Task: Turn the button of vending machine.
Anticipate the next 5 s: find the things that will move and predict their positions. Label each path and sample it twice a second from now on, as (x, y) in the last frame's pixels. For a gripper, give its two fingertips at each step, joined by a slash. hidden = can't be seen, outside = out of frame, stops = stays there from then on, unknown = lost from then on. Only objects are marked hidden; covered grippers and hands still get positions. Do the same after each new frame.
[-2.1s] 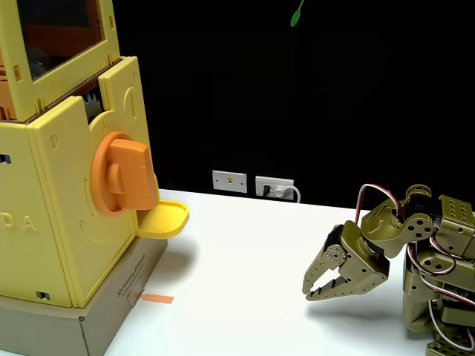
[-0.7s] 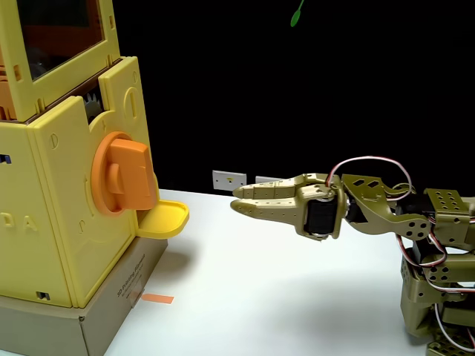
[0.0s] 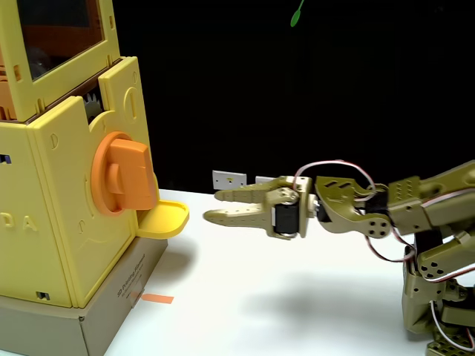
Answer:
gripper: (212, 190)/(204, 203) (179, 176)/(152, 200) (153, 169)/(127, 189) (141, 162)/(125, 175) (137, 168)/(133, 172) (135, 172)/(132, 174) (132, 179)/(131, 171) (132, 176)/(135, 171) (130, 171)/(134, 169) (128, 180)/(140, 169) (145, 178)/(158, 152)

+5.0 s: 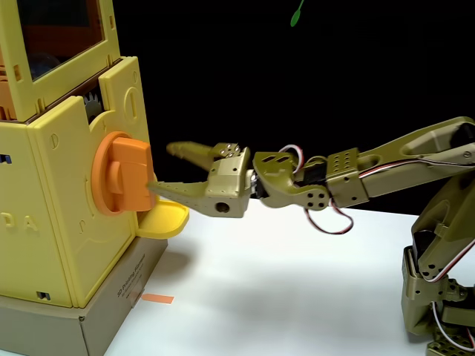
gripper: (148, 176)/(160, 148) (194, 182)/(175, 127) (206, 183)/(176, 173) (183, 179)/(148, 187) (158, 169)/(123, 181) (143, 167)/(116, 175) (136, 168)/(124, 173) (136, 172)/(131, 174) (137, 176)/(133, 175) (138, 176)/(135, 169) (134, 172)/(135, 162)

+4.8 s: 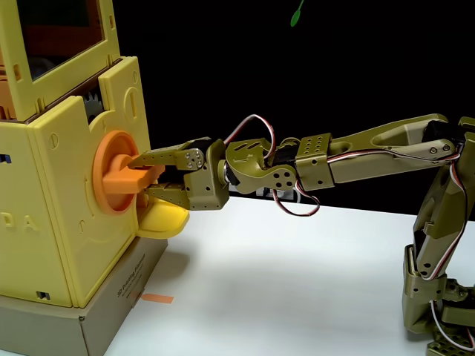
gripper: (138, 178)/(137, 168) (132, 167)/(134, 159) (131, 160)/(134, 156) (129, 162)/(134, 157) (131, 155)/(146, 146) (192, 131)/(202, 94) (266, 152)/(265, 125) (260, 233)/(260, 233) (271, 276)/(271, 275) (297, 302)/(296, 302) (307, 309)/(307, 309)

